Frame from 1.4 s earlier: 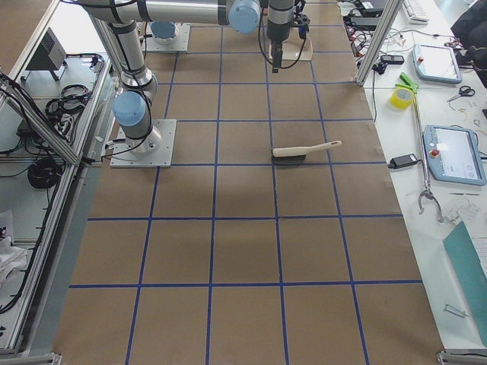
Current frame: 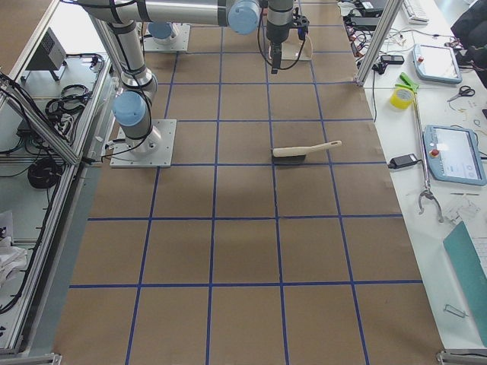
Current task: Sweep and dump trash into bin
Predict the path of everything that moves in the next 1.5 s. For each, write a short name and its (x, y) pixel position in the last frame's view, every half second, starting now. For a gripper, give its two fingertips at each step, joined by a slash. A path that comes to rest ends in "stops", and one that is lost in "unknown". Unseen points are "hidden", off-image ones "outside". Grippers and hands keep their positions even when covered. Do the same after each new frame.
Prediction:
robot's left gripper: outside/(294, 4) outside/(286, 4) outside outside

